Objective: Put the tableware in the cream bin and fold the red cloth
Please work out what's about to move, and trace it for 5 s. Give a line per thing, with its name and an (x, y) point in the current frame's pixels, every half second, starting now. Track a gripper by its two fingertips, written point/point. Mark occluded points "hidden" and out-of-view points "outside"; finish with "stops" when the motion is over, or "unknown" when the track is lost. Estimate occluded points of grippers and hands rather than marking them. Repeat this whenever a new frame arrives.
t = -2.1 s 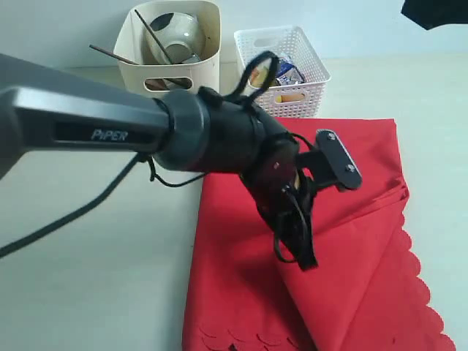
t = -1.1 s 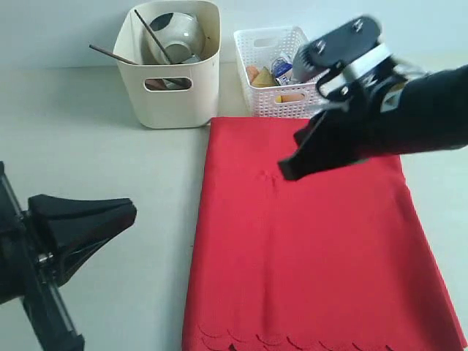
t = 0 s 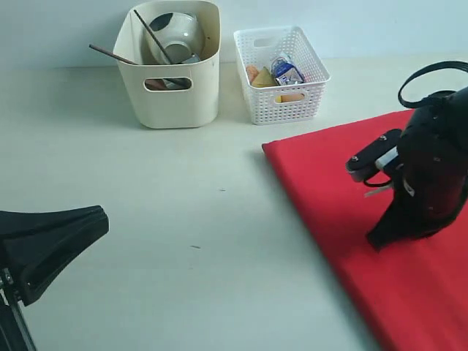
red cloth: (396, 214) (396, 219) (400, 220) (406, 216) (407, 200) (403, 158) (399, 115) stops
robot's left gripper: (174, 178)/(175, 181) (174, 178)/(175, 181) (174, 178)/(175, 181) (173, 187)/(175, 190) (173, 190)/(175, 193) (173, 190)/(175, 193) (173, 191)/(175, 194) (152, 164)/(154, 167) (94, 122)/(97, 124) (93, 122)/(96, 124) outside
robot's right gripper: (423, 234)/(423, 233) (346, 157)/(346, 157) (372, 163)/(372, 163) (423, 142)/(424, 142) (450, 207)/(451, 207) (417, 140)/(417, 140) (390, 108)/(391, 108) (418, 41)/(418, 41) (457, 69)/(457, 69) outside outside

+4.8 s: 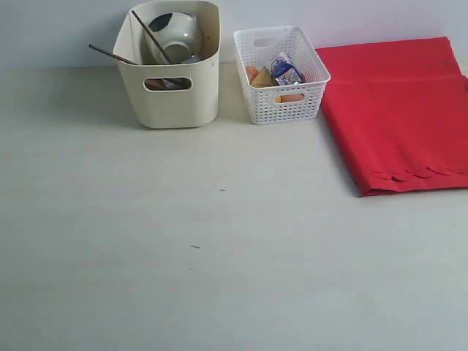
robot's left gripper: (15, 84)/(19, 85) outside outside outside outside stops

